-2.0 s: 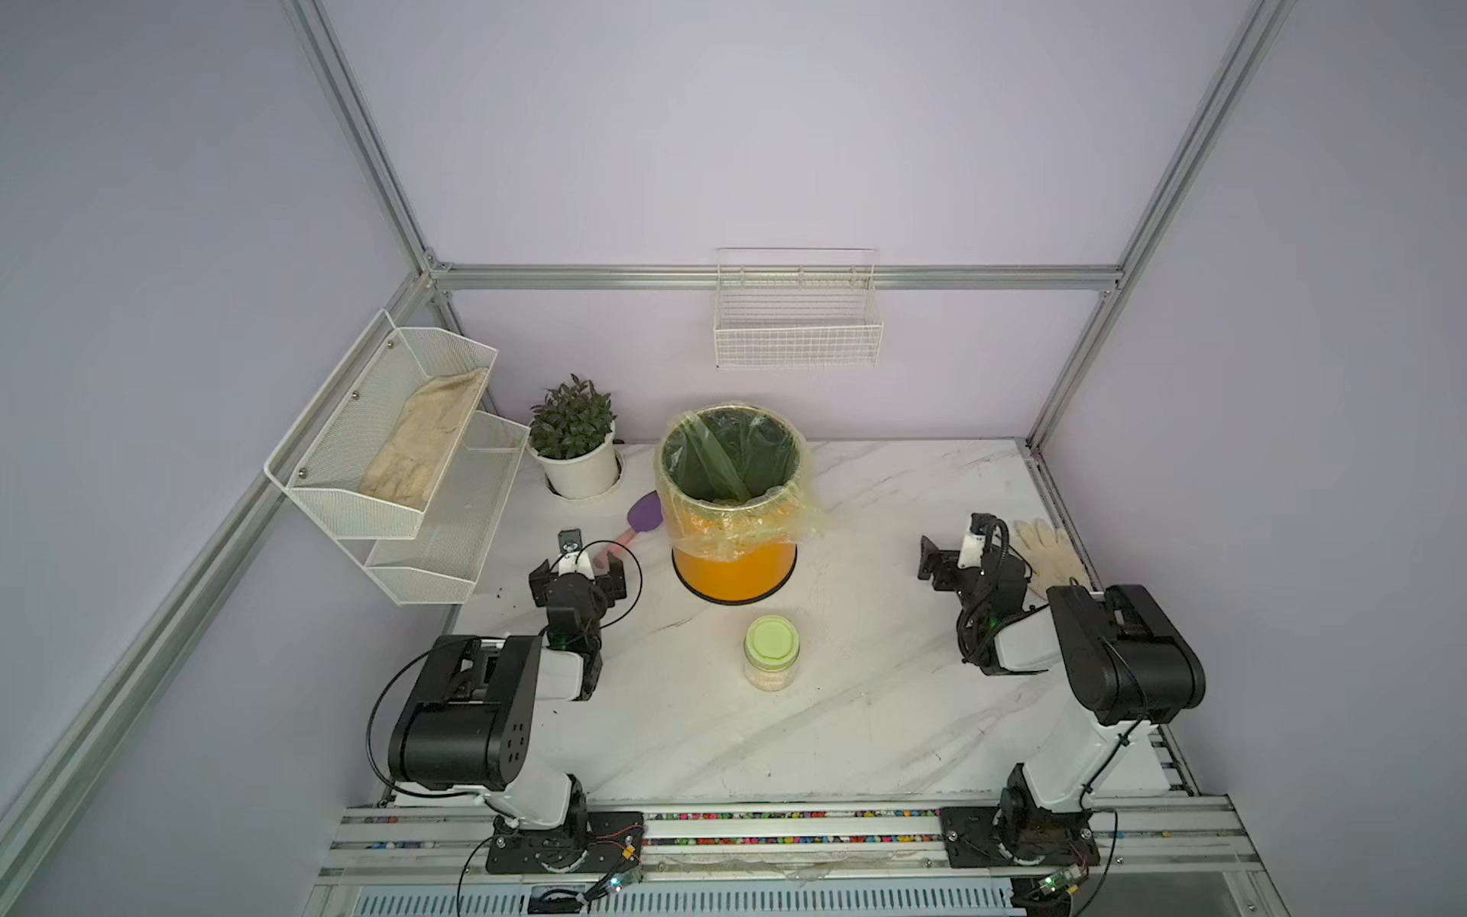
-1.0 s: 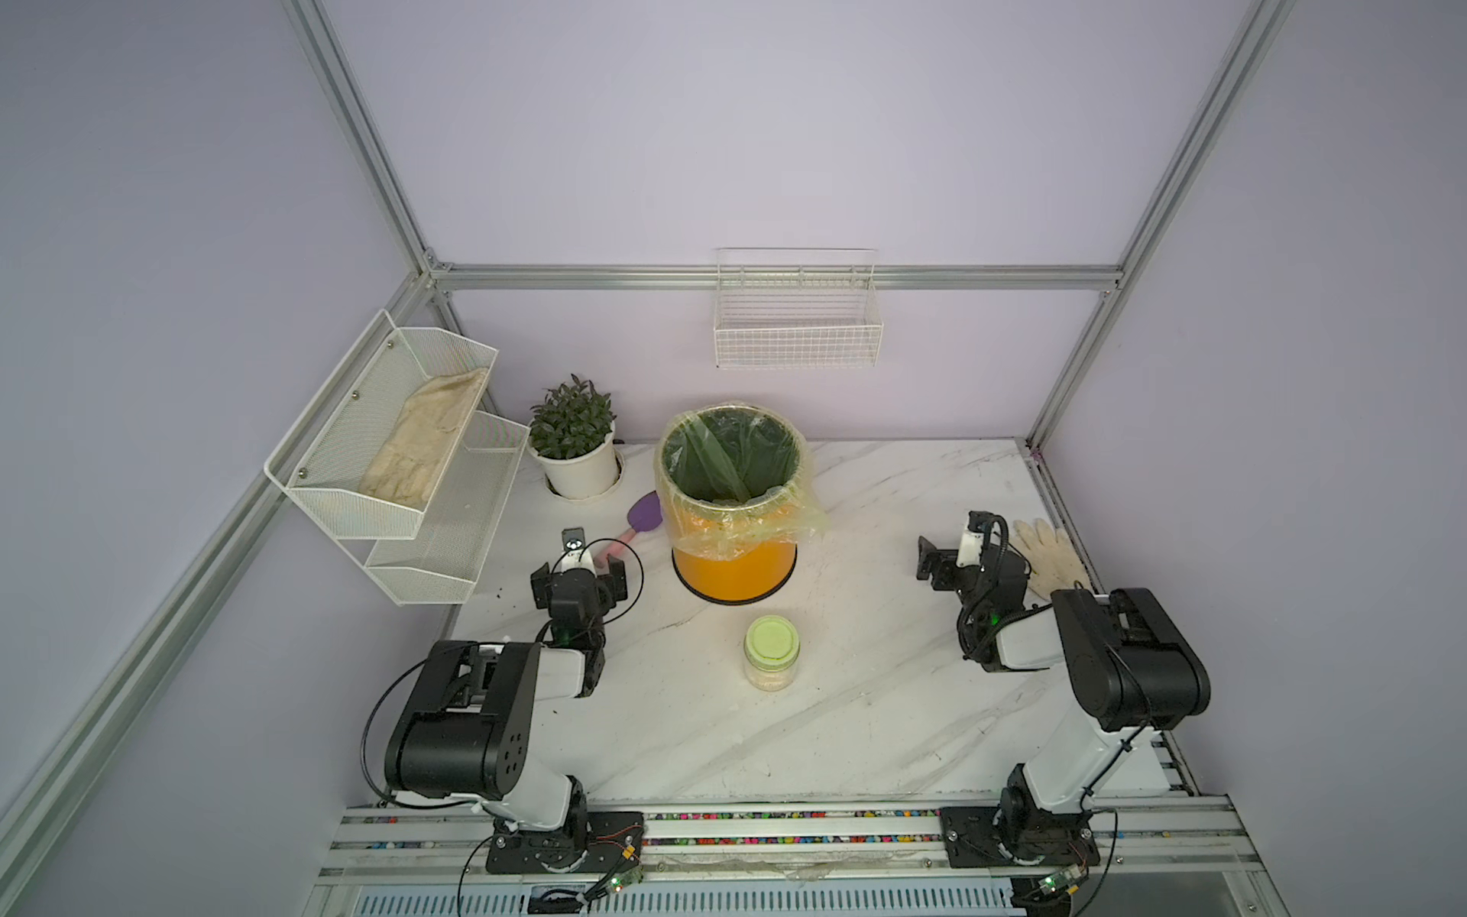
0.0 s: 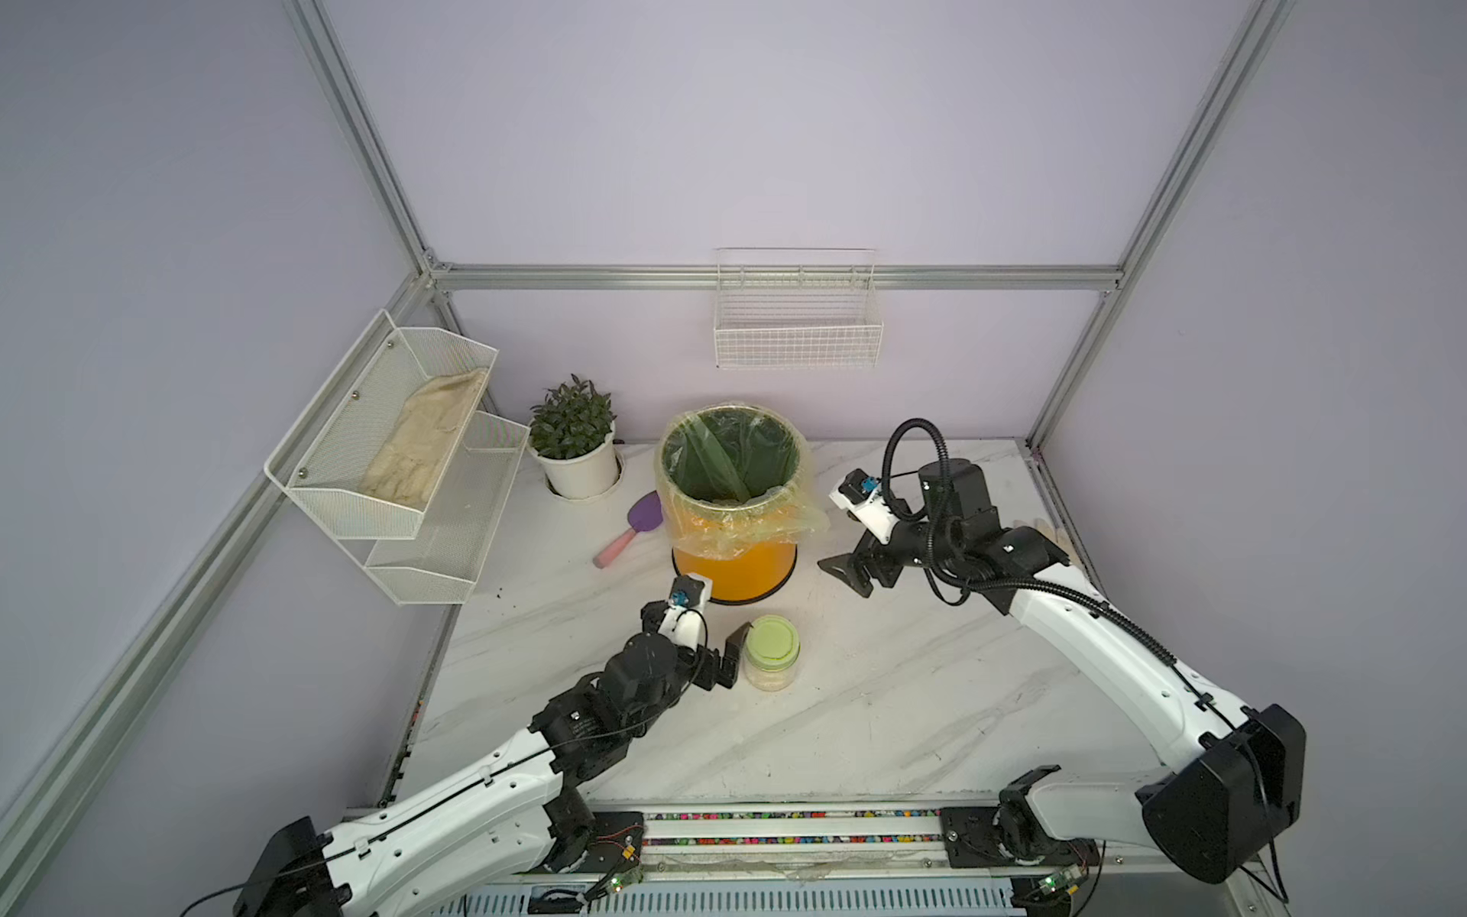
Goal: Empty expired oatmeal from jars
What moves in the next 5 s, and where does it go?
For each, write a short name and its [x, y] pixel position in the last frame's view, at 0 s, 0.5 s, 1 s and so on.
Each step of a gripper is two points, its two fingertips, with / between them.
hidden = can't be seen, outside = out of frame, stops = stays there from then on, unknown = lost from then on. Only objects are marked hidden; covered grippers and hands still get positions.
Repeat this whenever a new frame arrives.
green jar lid: [773, 640] [773, 640] [773, 640] [772, 639] [774, 634] [784, 626] [798, 621] stops
robot's left gripper: [688, 598]/[747, 624] [709, 654]/[765, 690] [697, 672]/[754, 707] [691, 673]/[748, 706] [697, 666]/[754, 701] [737, 658]/[791, 698] [755, 642]/[809, 676] [764, 631]/[815, 664] [772, 634]/[819, 667] stops
robot's right gripper: [820, 565]/[849, 516] [788, 643]/[805, 588] [763, 666]/[779, 610] [762, 665]/[778, 614] [760, 663]/[775, 617] [770, 647]/[789, 609] [783, 643]/[803, 612] stops

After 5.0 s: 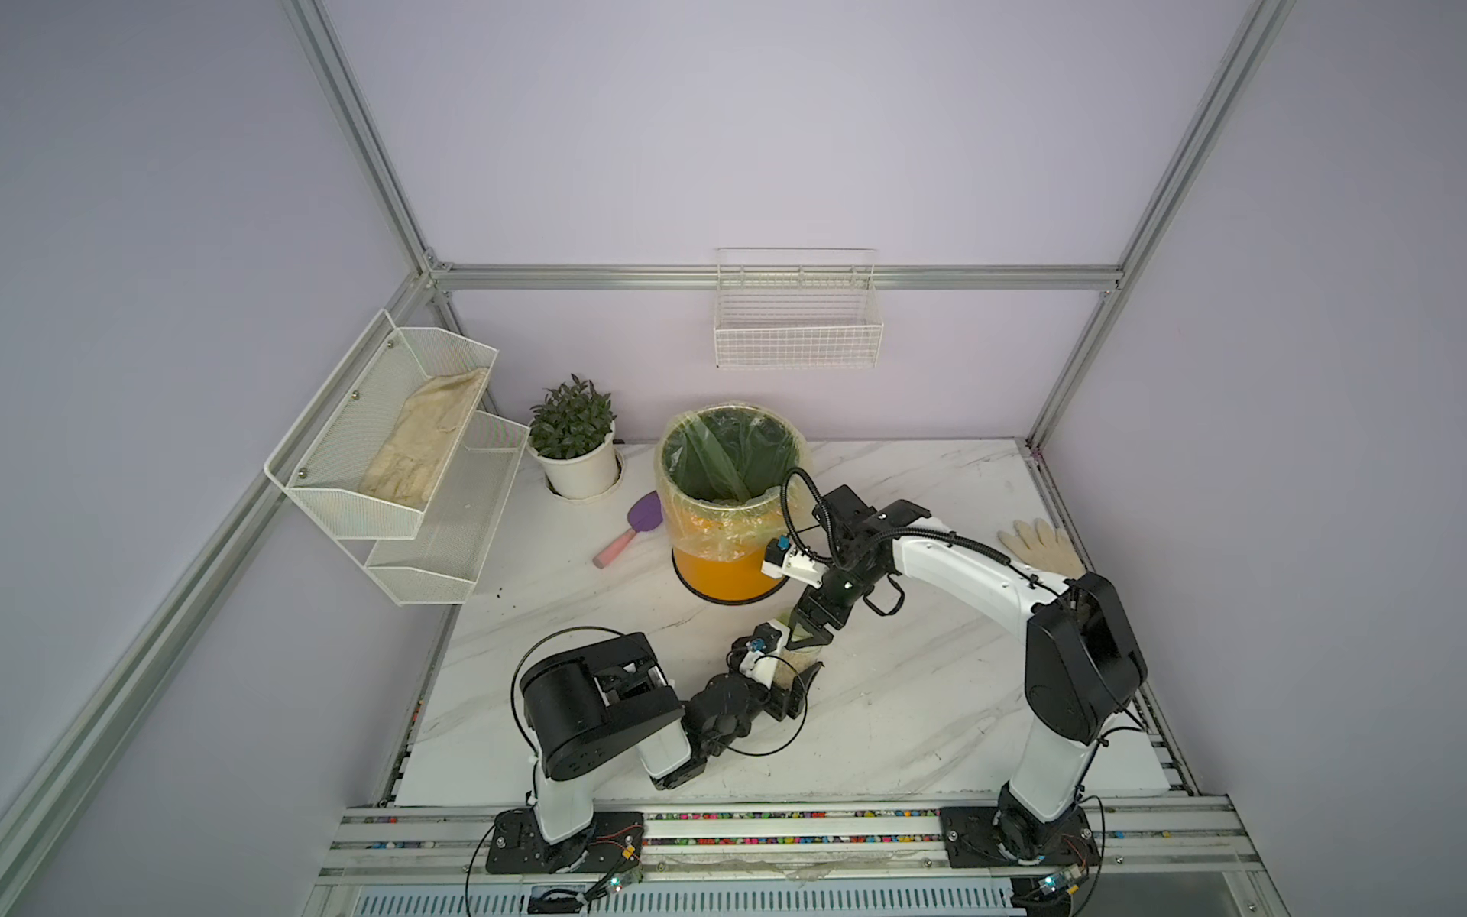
green jar lid: [805, 621] [805, 620] [805, 619] [830, 608] [892, 634] [921, 642] stops
robot's right gripper: [787, 646]/[802, 616] [798, 651]/[797, 613] [804, 648]/[796, 608] [831, 635]/[828, 591] [893, 668]/[903, 633] [912, 664]/[931, 631] [908, 661]/[932, 623] [891, 607]/[916, 572] [838, 603]/[856, 573] [817, 616]/[832, 594] [812, 628]/[824, 610]

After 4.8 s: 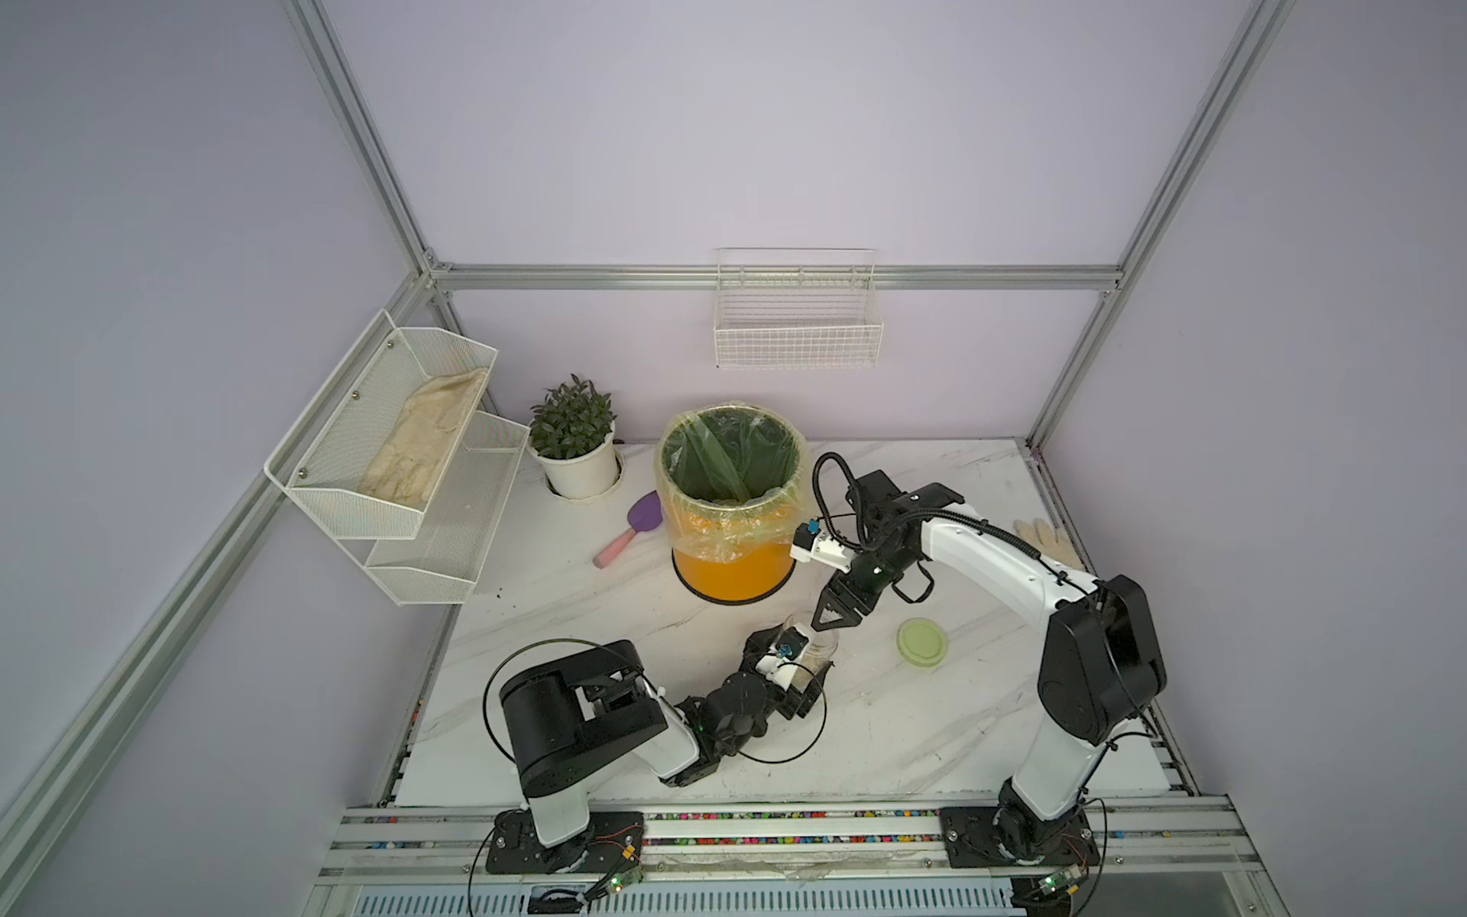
robot's left gripper: [788, 626]/[829, 661] [789, 625]/[830, 660] [790, 627]/[831, 662] [793, 626]/[834, 660] [788, 615]/[839, 653] [783, 616]/[835, 653] [781, 622]/[834, 659] [752, 611]/[811, 643] [732, 616]/[792, 643] [725, 619]/[786, 645] [720, 619]/[781, 646]
robot's right gripper: [814, 627]/[827, 607] [812, 629]/[820, 617] [816, 629]/[819, 623] [819, 627]/[822, 621] [816, 629]/[820, 623] [817, 615]/[820, 609] [828, 610]/[831, 604] [840, 617]/[843, 610] [827, 626]/[829, 619] [804, 644]/[823, 598] [791, 625]/[817, 572]

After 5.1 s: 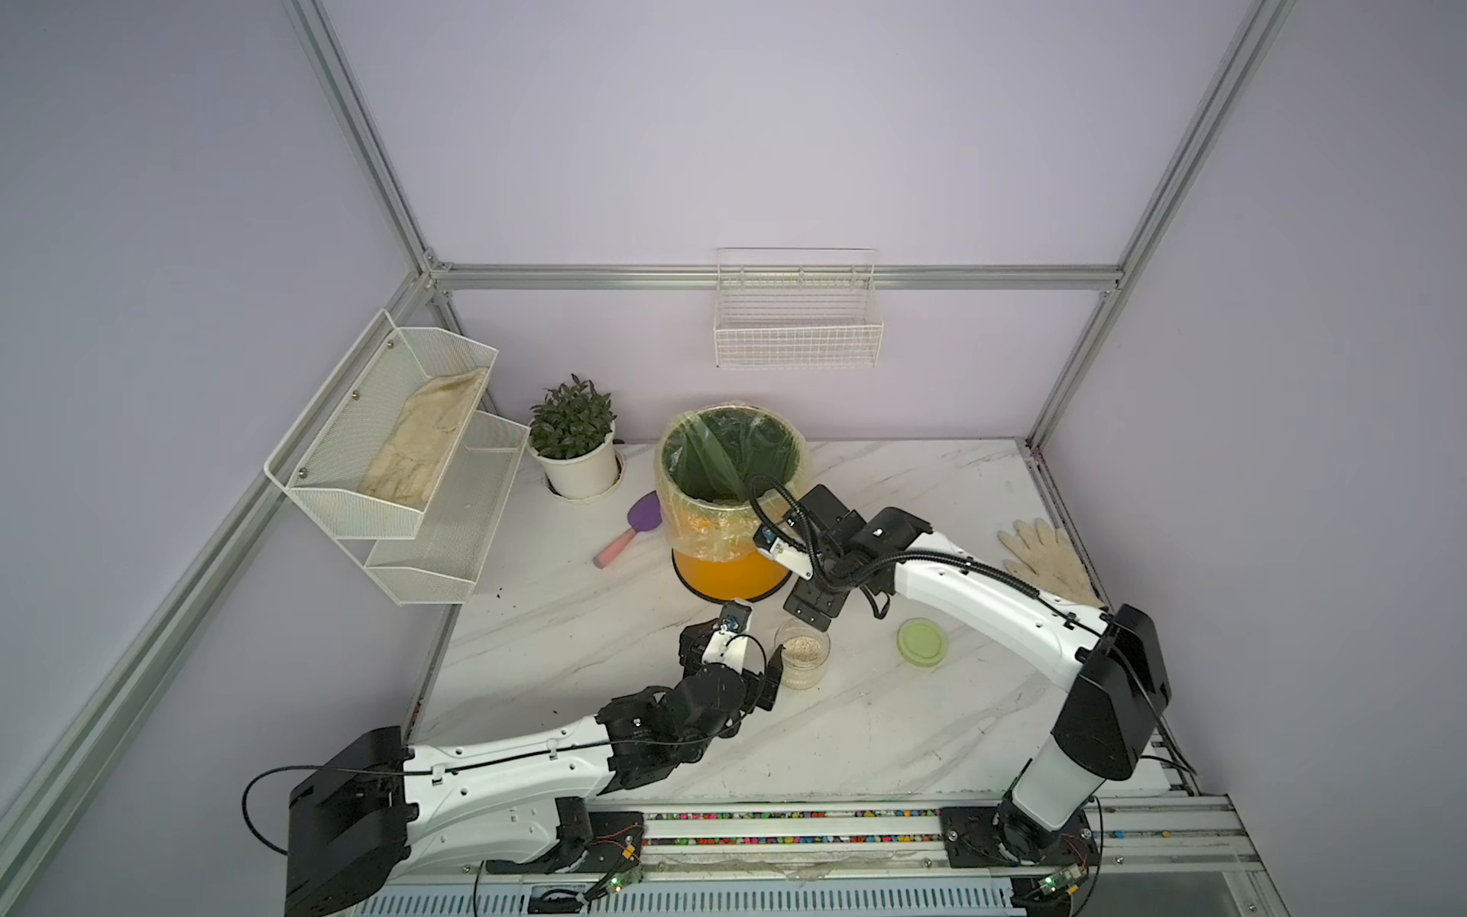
clear oatmeal jar: [802, 656] [802, 656] [801, 656] [800, 656] [800, 656] [810, 648] [820, 637] [826, 629] [828, 626] [825, 621] [819, 617]
robot's left gripper: [719, 620]/[780, 646] [729, 598]/[790, 624] [750, 611]/[799, 635] [773, 620]/[801, 634] [782, 626]/[797, 633] [780, 631]/[786, 634] [787, 628]/[793, 632] [793, 611]/[799, 614] stops
robot's right gripper: [800, 608]/[828, 557] [857, 603]/[892, 558] [842, 655]/[864, 606] [837, 662]/[853, 609] [836, 661]/[852, 608] [835, 666]/[849, 614] [830, 660]/[838, 603] [824, 659]/[829, 600] [822, 656]/[827, 599] stops

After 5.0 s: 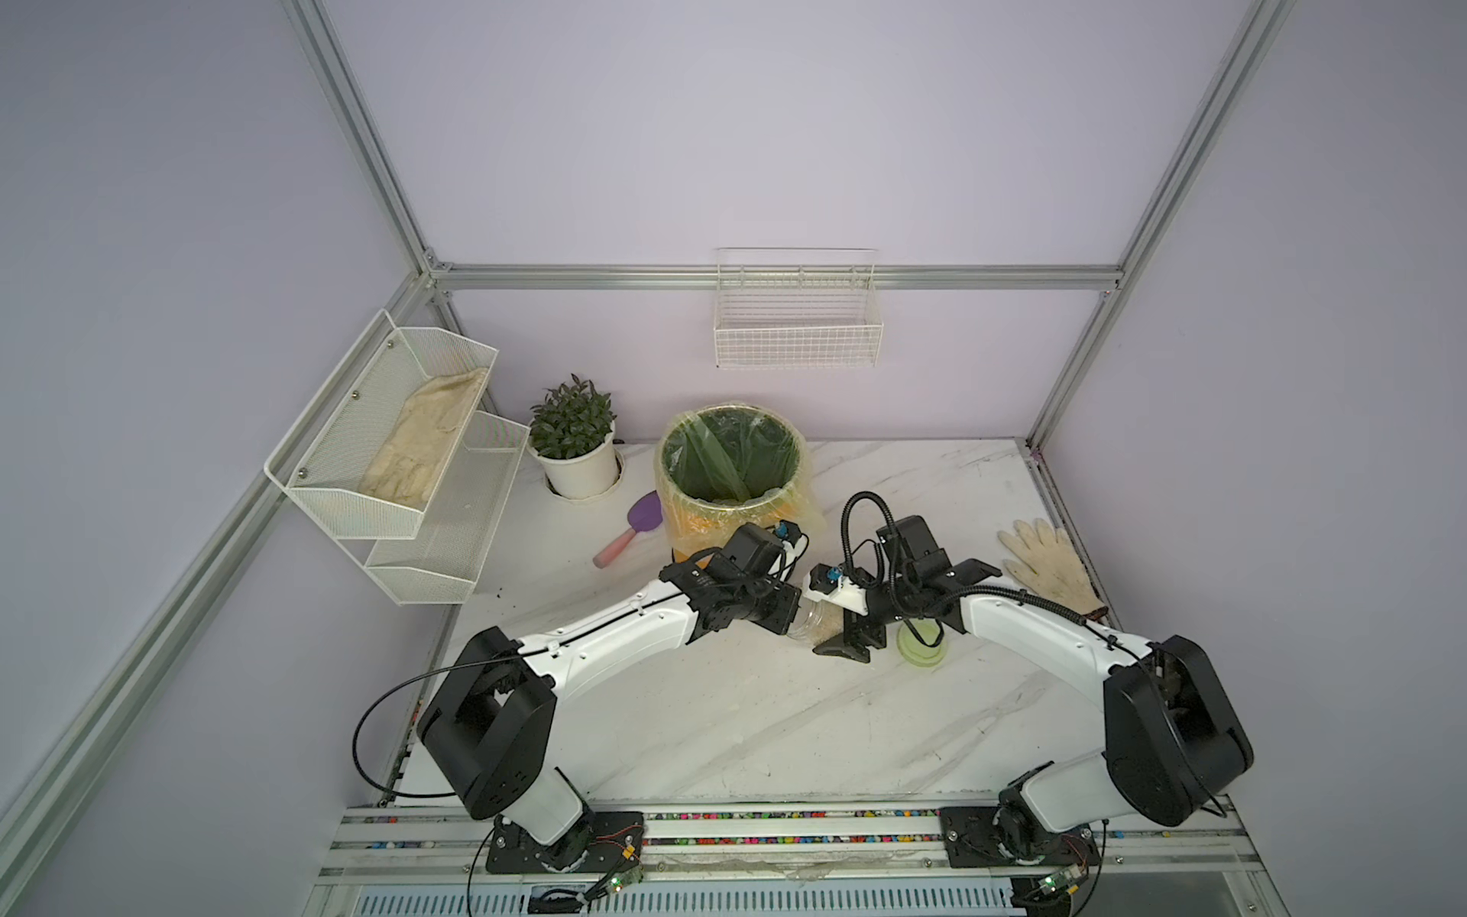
clear oatmeal jar: [818, 617] [823, 617] [828, 614] [831, 608] [833, 593] [829, 555] [804, 472] [779, 436] hidden hidden [756, 394]
robot's left gripper: [792, 602]/[798, 605] [796, 600]/[802, 602] [801, 600]/[806, 602] [771, 569]/[822, 589] [763, 547]/[819, 570] [728, 521]/[791, 542] [672, 504]/[743, 515] [650, 527]/[720, 532] [636, 552]/[704, 553] [635, 563]/[701, 563] [632, 563]/[699, 563]
robot's right gripper: [816, 649]/[818, 597] [819, 647]/[822, 596] [823, 647]/[827, 596] [824, 644]/[829, 594] [823, 637]/[831, 586] [820, 588]/[835, 535] [802, 488]/[824, 434] [776, 468]/[784, 409] [763, 448]/[756, 391] [769, 432]/[747, 385] [771, 423]/[740, 383]

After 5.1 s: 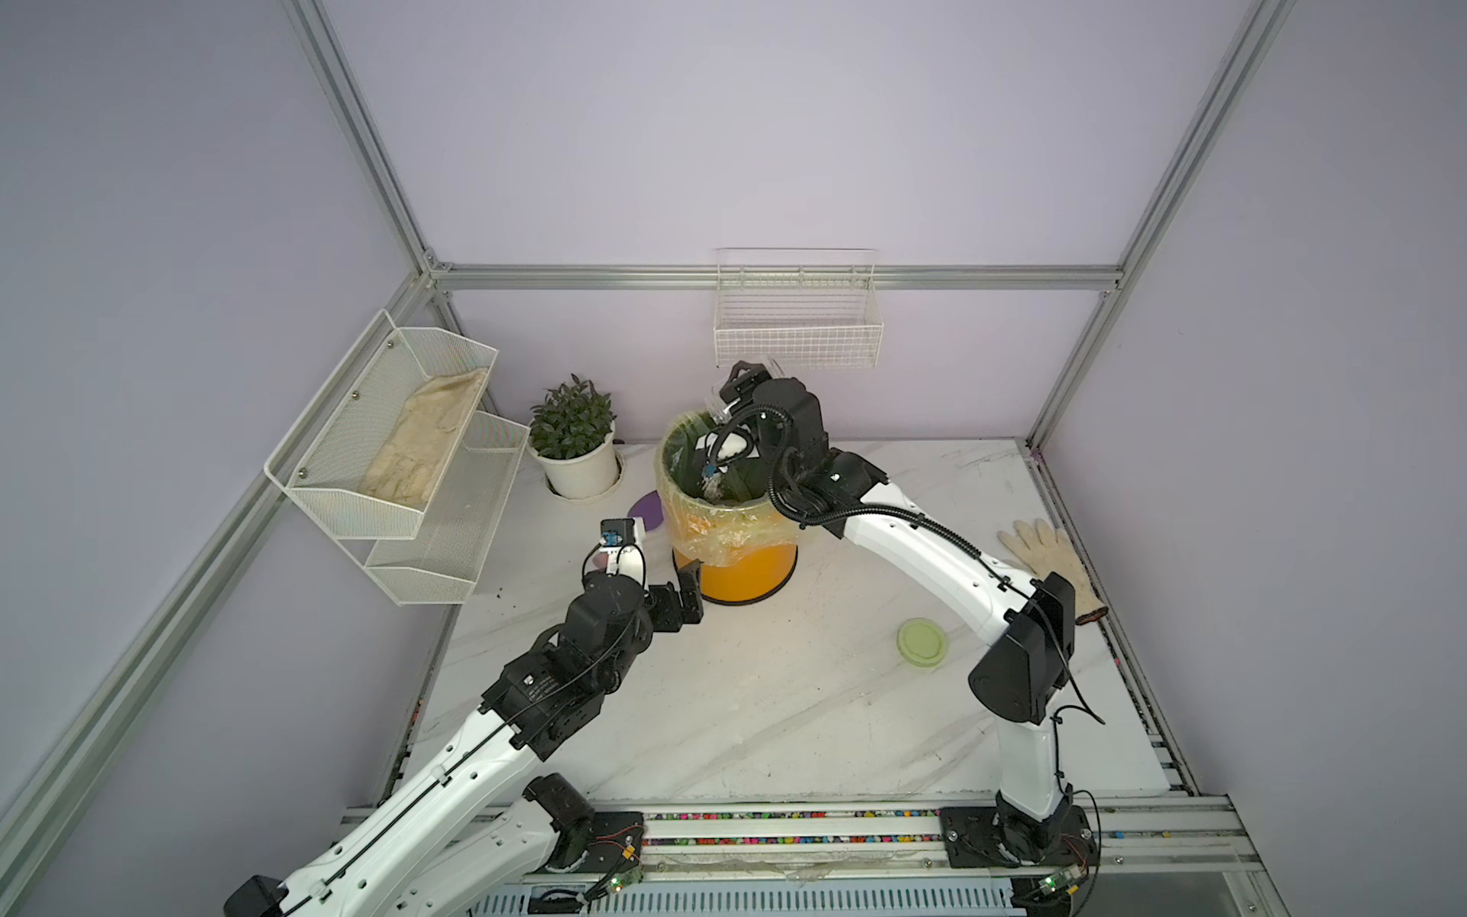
clear oatmeal jar: [756, 394] [756, 399] [768, 401] [777, 416] [778, 420] [783, 416] [781, 419] [776, 415] stops
robot's right gripper: [769, 407]/[738, 366] [763, 414]/[732, 373] [778, 417]/[743, 375] [797, 426]/[758, 385] [797, 431]/[759, 391] [804, 422]/[767, 378] [797, 433]/[759, 391] [794, 439]/[752, 402] [780, 432]/[737, 395] stops

